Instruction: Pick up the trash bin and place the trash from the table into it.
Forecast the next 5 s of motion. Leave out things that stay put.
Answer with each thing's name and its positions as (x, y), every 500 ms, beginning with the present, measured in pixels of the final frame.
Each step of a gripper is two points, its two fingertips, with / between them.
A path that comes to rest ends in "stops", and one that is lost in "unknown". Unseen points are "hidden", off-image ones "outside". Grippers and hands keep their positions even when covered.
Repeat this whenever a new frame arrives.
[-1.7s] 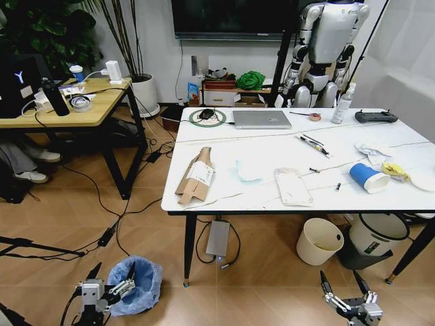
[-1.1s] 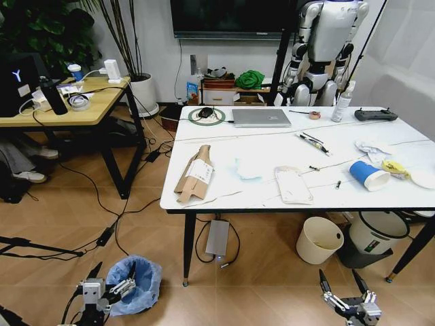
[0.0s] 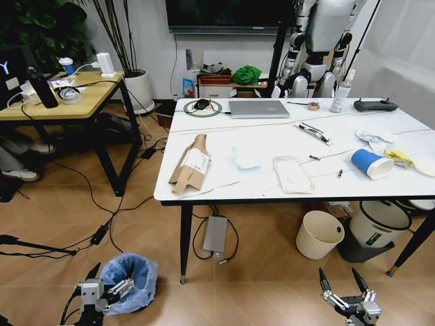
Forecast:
trash bin with blue liner: (128, 283) (126, 283) (124, 283) (124, 282) (124, 282) (122, 281) (120, 279) (117, 278) (114, 276) (112, 274) (110, 272)
light blue face mask: (247, 158) (245, 155) (244, 152) (244, 151) (243, 149) (243, 146) (243, 142) (244, 136) (245, 130) (246, 124) (247, 117)
brown cardboard piece with white label: (191, 164) (189, 162) (186, 159) (186, 158) (185, 156) (184, 152) (183, 148) (183, 142) (182, 137) (181, 130) (180, 123)
robot's left gripper: (101, 265)/(131, 264) (100, 266)/(131, 264) (100, 265)/(130, 263) (101, 266)/(131, 264) (102, 265)/(132, 264) (103, 265)/(133, 263) (104, 264)/(134, 263) (103, 266)/(133, 264) (103, 268)/(133, 266) (98, 271)/(128, 268) (95, 273)/(125, 269)
robot's right gripper: (352, 270)/(323, 272) (352, 269)/(324, 271) (352, 270)/(324, 271) (352, 270)/(324, 271) (352, 270)/(324, 271) (352, 270)/(323, 271) (353, 271)/(324, 272) (350, 271)/(321, 273) (347, 270)/(319, 271) (345, 270)/(318, 271) (340, 269)/(313, 270)

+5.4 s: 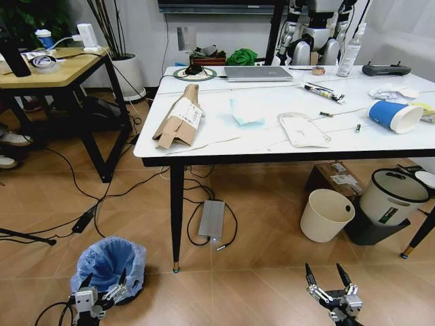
trash bin with blue liner: (109, 270) (107, 269) (105, 267) (105, 266) (105, 266) (105, 266) (105, 266) (106, 266) (109, 267) (121, 275) (153, 291)
light blue face mask: (247, 112) (248, 105) (249, 97) (249, 96) stops
brown cardboard piece with white label: (179, 117) (178, 110) (177, 103) (177, 101) stops
robot's left gripper: (93, 275)/(123, 270) (90, 277)/(121, 272) (87, 279)/(118, 273) (57, 285)/(91, 275) (39, 274)/(71, 259) (53, 285)/(81, 269) (59, 281)/(85, 267) (73, 276)/(86, 269) (81, 274)/(81, 274) (92, 280)/(92, 280) (132, 279)/(132, 279)
robot's right gripper: (336, 266)/(309, 267) (336, 265)/(309, 266) (336, 264)/(309, 266) (331, 260)/(304, 262) (317, 268)/(292, 270) (311, 267)/(287, 270) (310, 267)/(286, 270) (310, 264)/(286, 267) (311, 262)/(287, 265) (311, 263)/(286, 267) (317, 269)/(291, 274)

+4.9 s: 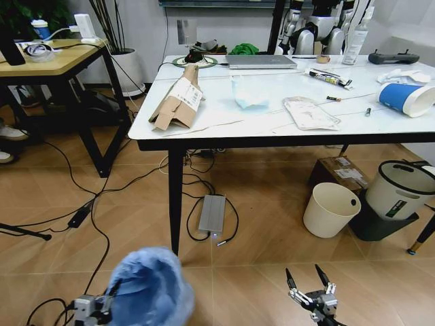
trash bin with blue liner: (150, 291) (169, 288) (184, 285) (188, 285) (185, 287) (187, 288) (193, 289) (199, 291) (203, 293) stops
light blue face mask: (249, 93) (249, 93) (249, 95) (248, 101) (247, 109) (246, 116) (246, 123) (245, 129) (244, 135) (243, 141) (243, 146)
brown cardboard piece with white label: (177, 98) (177, 98) (177, 100) (178, 106) (179, 114) (180, 122) (181, 128) (182, 135) (183, 141) (183, 147) (184, 152)
robot's left gripper: (125, 281)/(125, 281) (144, 266)/(144, 266) (151, 269)/(151, 269) (160, 263)/(160, 263) (155, 275)/(156, 275) (145, 280)/(145, 280) (169, 285)/(169, 285) (168, 280)/(168, 280) (170, 282)/(170, 282) (170, 286)/(170, 286) (169, 282)/(169, 282)
robot's right gripper: (315, 268)/(290, 272) (325, 272)/(298, 279) (332, 280)/(304, 287) (341, 289)/(312, 295) (332, 277)/(303, 283) (340, 272)/(313, 275) (350, 274)/(320, 274) (351, 269)/(321, 269) (350, 265)/(320, 266) stops

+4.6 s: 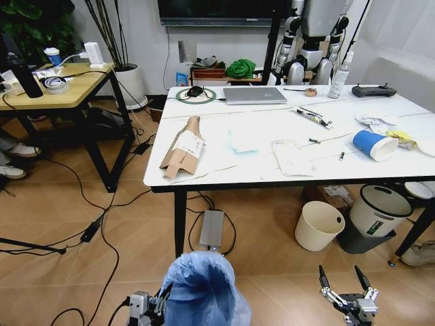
trash bin with blue liner: (205, 295) (204, 294) (203, 293) (201, 291) (201, 290) (200, 289) (201, 289) (202, 289) (200, 288) (197, 287) (191, 286)
light blue face mask: (243, 142) (243, 147) (242, 152) (241, 158) (241, 162) (240, 166) (240, 170) (240, 174) (239, 177) stops
brown cardboard piece with white label: (184, 148) (184, 154) (185, 159) (186, 164) (186, 169) (187, 174) (187, 178) (188, 182) (188, 184) stops
robot's left gripper: (170, 285)/(170, 285) (169, 281)/(169, 281) (168, 281)/(168, 281) (168, 281)/(168, 281) (166, 279)/(166, 279) (166, 278)/(166, 278) (167, 277)/(167, 277) (167, 278)/(167, 278) (169, 277)/(169, 277) (165, 275)/(165, 275) (157, 273)/(157, 273)
robot's right gripper: (354, 268)/(323, 269) (353, 266)/(322, 267) (353, 265)/(322, 266) (354, 266)/(323, 267) (359, 258)/(326, 260) (359, 259)/(326, 260) (358, 259)/(325, 260) (358, 259)/(325, 261) (359, 259)/(326, 260) (359, 254)/(325, 256) (351, 200)/(320, 204)

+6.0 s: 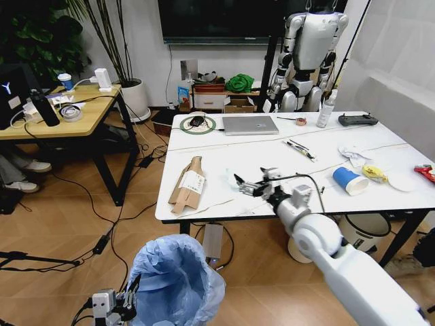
trash bin with blue liner: (175, 283) (176, 282) (176, 281) (176, 280) (180, 280) (195, 283) (209, 285) (215, 283) stops
light blue face mask: (239, 179) (239, 179) (239, 178) (239, 178) (237, 178) (227, 181) (218, 184) (203, 224) (203, 263) (215, 284) (219, 296)
robot's left gripper: (138, 277)/(138, 277) (139, 277)/(139, 277) (139, 276)/(139, 276) (139, 275)/(139, 275) (141, 273)/(141, 273) (162, 275)/(163, 275) (177, 276)/(177, 276) (179, 271)/(179, 271) (179, 270)/(180, 270) (180, 270)/(180, 270) (178, 274)/(178, 274)
robot's right gripper: (255, 169)/(232, 176) (241, 169)/(219, 176) (241, 172)/(220, 179) (236, 175)/(226, 178) (231, 174)/(231, 174) (253, 164)/(253, 164) (237, 173)/(237, 173) (199, 239)/(199, 239) (204, 273)/(204, 273) (213, 271)/(211, 285) (232, 226)/(222, 254)

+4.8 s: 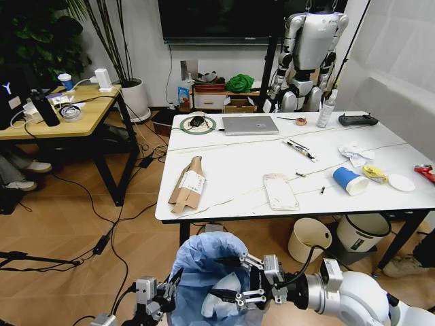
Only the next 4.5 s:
trash bin with blue liner: (216, 282) (209, 280) (207, 282) (196, 280) (194, 277) stops
light blue face mask: (222, 296) (215, 295) (212, 300) (203, 293) (200, 288) (200, 287) stops
robot's left gripper: (180, 271)/(180, 271) (174, 267)/(175, 267) (175, 267)/(175, 267) (164, 265)/(164, 265) (161, 262)/(161, 262) stops
robot's right gripper: (219, 260)/(214, 289) (273, 182)/(254, 199) (287, 159)/(264, 165) (228, 149)/(205, 151) (208, 165)/(184, 167) (204, 161)/(181, 162) (204, 163)/(182, 164) (204, 165)/(188, 166) (195, 167)/(191, 168) (189, 158)/(189, 158)

